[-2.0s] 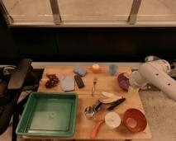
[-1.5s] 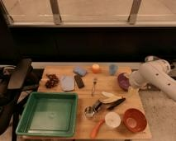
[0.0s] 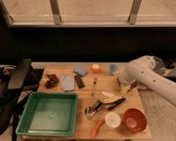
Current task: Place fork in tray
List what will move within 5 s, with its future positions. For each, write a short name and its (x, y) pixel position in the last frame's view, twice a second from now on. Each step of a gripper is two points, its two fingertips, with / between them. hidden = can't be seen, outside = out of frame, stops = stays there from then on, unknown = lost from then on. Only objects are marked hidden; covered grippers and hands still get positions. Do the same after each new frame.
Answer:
robot's right gripper: (121, 93)/(114, 75) (108, 91)/(97, 76) (100, 92)/(86, 80) (98, 90)/(84, 78) (97, 86)/(84, 76) (100, 86)/(88, 76) (100, 86)/(89, 76) (100, 86)/(89, 76) (101, 85)/(89, 75) (102, 85)/(90, 76) (101, 87)/(90, 78)

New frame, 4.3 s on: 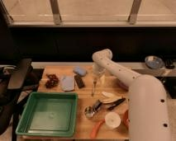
metal fork: (94, 86) (94, 86) (94, 86) (94, 87) (94, 87) (94, 85) (94, 77) (91, 77) (89, 73) (81, 77) (72, 80)
robot's right gripper: (101, 85)/(89, 75) (102, 86)/(90, 77) (99, 86)/(92, 80) (97, 83)/(96, 82) (96, 83)/(96, 82) (96, 83)/(96, 82) (96, 75)/(95, 74) (94, 72)/(94, 71) (92, 68)/(91, 67) (82, 71)/(82, 70) (75, 76)/(74, 76)

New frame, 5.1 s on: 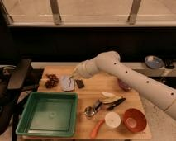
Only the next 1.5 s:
metal fork: (71, 81) (68, 84) (65, 87) (62, 90)
robot's right gripper: (73, 77)/(72, 76) (66, 81)/(65, 80) (65, 86)/(63, 84) (69, 91)/(58, 80)

